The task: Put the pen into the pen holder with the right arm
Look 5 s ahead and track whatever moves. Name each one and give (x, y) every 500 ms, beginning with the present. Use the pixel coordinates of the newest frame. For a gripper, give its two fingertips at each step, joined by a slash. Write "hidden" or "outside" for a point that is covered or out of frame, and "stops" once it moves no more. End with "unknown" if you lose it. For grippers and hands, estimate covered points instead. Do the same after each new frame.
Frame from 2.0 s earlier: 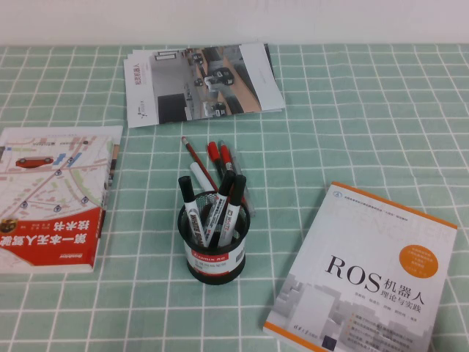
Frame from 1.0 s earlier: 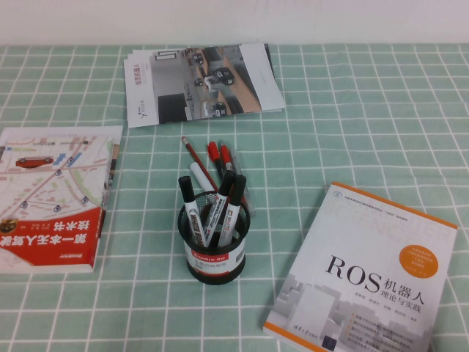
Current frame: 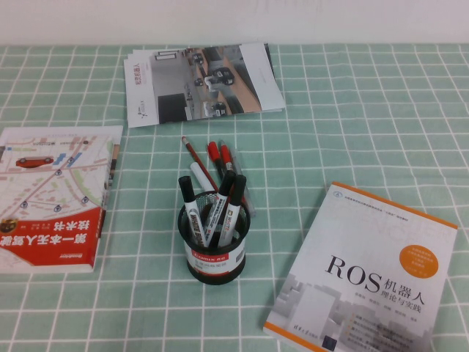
grey translucent pen: (243, 181) (243, 181) (243, 181) (243, 181) (243, 181) (244, 181) (253, 180) (258, 177) (247, 165) (235, 153) (224, 150)
black robot gripper: outside (436, 168)/(427, 193) (348, 148)/(359, 174) (247, 134)/(273, 159) (219, 145)/(243, 168) (224, 163)/(246, 179) (237, 170)/(251, 178) (251, 174)/(258, 177) (241, 163)/(246, 170) (231, 152)/(233, 162) (221, 146)/(220, 160)

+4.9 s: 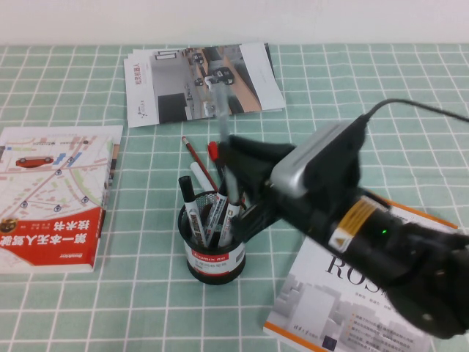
grey translucent pen: (226, 144) (213, 177) (200, 210) (193, 229) stops
black robot gripper: (223, 143)/(224, 156) (216, 160)/(208, 177) (210, 178)/(193, 198) (235, 200)/(215, 220) (309, 230)/(295, 245) (383, 259)/(374, 270) outside outside outside outside outside

